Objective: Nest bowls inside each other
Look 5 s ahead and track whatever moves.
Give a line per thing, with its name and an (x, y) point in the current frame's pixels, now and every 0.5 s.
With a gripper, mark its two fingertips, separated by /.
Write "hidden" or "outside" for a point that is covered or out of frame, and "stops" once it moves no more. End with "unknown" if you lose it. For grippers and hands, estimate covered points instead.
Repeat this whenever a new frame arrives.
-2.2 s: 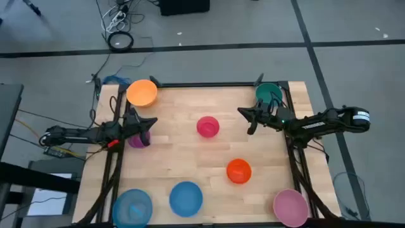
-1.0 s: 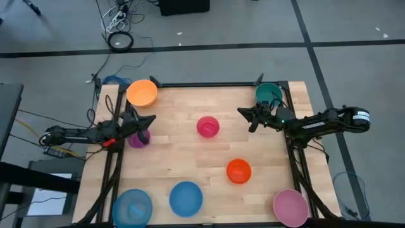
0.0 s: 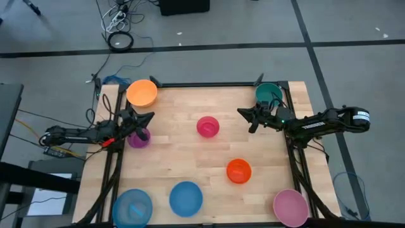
translucent blue bowl: (132, 209) (132, 209) (132, 209) (132, 209) (132, 209) (132, 209) (134, 208) (136, 206) (148, 193) (167, 172) (177, 160)
robot's left gripper: (154, 114)/(155, 114) (149, 114)/(149, 115) (150, 107)/(150, 107) (160, 109)/(160, 110) (149, 150)/(149, 151) (136, 181)/(136, 183) (141, 187)/(139, 194) (144, 187)/(142, 193) (156, 177)/(156, 177) (170, 153)/(170, 154) (184, 140)/(184, 140)

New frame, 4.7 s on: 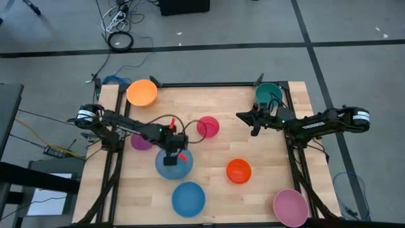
translucent blue bowl: (174, 163) (180, 159) (182, 158) stops
robot's left gripper: (176, 146)/(176, 147) (183, 139)/(183, 140) (183, 141)/(183, 143) (182, 138)/(183, 147) (168, 117)/(172, 126) (145, 109)/(152, 117) (134, 106)/(142, 112) (132, 106)/(140, 113) (129, 115)/(138, 120) (144, 111)/(152, 116) (148, 102)/(153, 108)
robot's right gripper: (236, 114)/(236, 114) (236, 115)/(236, 115) (236, 117)/(236, 117) (235, 121)/(235, 121) (227, 120)/(227, 120) (217, 109)/(217, 109) (188, 108)/(188, 108) (167, 114)/(167, 114) (165, 123)/(165, 123) (169, 123)/(169, 123) (189, 93)/(189, 93)

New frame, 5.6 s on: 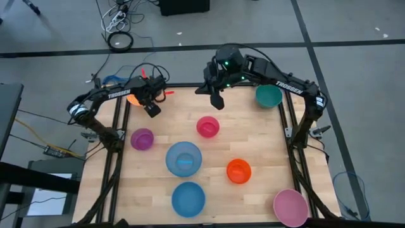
light orange bowl: (142, 93) (142, 96) (148, 104) (161, 121) (173, 137) (180, 149) (181, 153) stops
robot's left gripper: (144, 101)/(148, 107) (148, 106)/(151, 111) (158, 108)/(158, 108) (170, 121)/(170, 121) (176, 157)/(176, 157) (181, 165)/(181, 167) (178, 154)/(178, 162) (159, 130)/(161, 139) (143, 119)/(147, 127) (143, 120)/(147, 129) (143, 122)/(147, 131)
robot's right gripper: (196, 93)/(196, 93) (196, 93)/(196, 93) (198, 89)/(198, 89) (209, 83)/(209, 83) (210, 82)/(210, 82) (209, 83)/(209, 83) (210, 84)/(210, 84) (213, 114)/(213, 114) (235, 112)/(235, 112) (253, 104)/(257, 102) (258, 102)/(263, 101)

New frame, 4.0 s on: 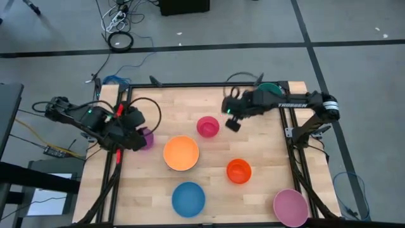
green bowl: (268, 95) (268, 95) (268, 95) (268, 95) (269, 94) (270, 94) (268, 96) (252, 104) (226, 121) (199, 138) (189, 145)
robot's right gripper: (235, 112)/(235, 112) (253, 104)/(257, 102) (258, 102)/(263, 101) (256, 108)/(261, 107) (255, 102)/(259, 100) (258, 100)/(263, 99) (260, 108)/(263, 107) (238, 111)/(238, 111) (214, 133)/(214, 133) (194, 154)/(194, 154) (187, 160)/(187, 160)

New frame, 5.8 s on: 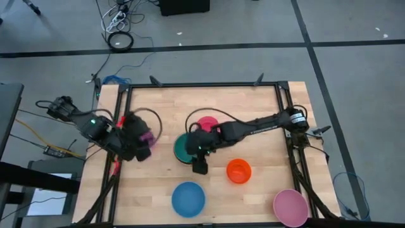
solid blue bowl: (189, 199) (189, 199) (187, 199) (182, 194) (184, 170) (189, 147) (190, 143) stops
light pink bowl: (290, 208) (290, 208) (290, 208) (290, 208) (290, 208) (290, 208) (290, 208) (290, 208) (290, 208) (288, 204) (282, 196)
robot's left gripper: (151, 129)/(155, 137) (174, 174)/(175, 182) (177, 181)/(178, 189) (178, 185)/(179, 185) (182, 151)/(182, 151) (185, 130)/(185, 131) (187, 125)/(188, 130) (175, 125)/(177, 134) (167, 127)/(169, 136) (166, 134)/(168, 144) (160, 147)/(161, 157)
robot's right gripper: (190, 163)/(191, 153) (204, 166)/(205, 157) (209, 152)/(211, 144) (211, 148)/(213, 140) (214, 146)/(216, 139) (228, 146)/(229, 140) (236, 153)/(239, 144) (259, 181)/(264, 173) (275, 214)/(282, 208) (273, 221)/(280, 216) (274, 216)/(278, 214)

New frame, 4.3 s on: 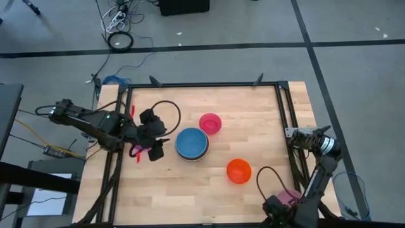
light pink bowl: (290, 208) (284, 199) (278, 191) (257, 173) (231, 153) (205, 133) (192, 134) (198, 142) (197, 146) stops
robot's left gripper: (166, 130)/(169, 139) (163, 143)/(164, 154) (153, 140)/(154, 151) (144, 142)/(147, 151) (140, 144)/(144, 153) (138, 132)/(142, 141) (136, 125)/(139, 134) (133, 120)/(136, 128) (134, 129)/(138, 137) (136, 143)/(140, 150) (141, 149)/(145, 156)
robot's right gripper: (271, 222)/(278, 216) (276, 217)/(281, 214) (269, 207)/(269, 207) (245, 173)/(245, 173) (212, 160)/(212, 160) (194, 145)/(194, 145) (185, 147)/(185, 147) (191, 158)/(191, 158) (186, 157)/(189, 148) (186, 154)/(187, 148) (189, 139)/(191, 131)

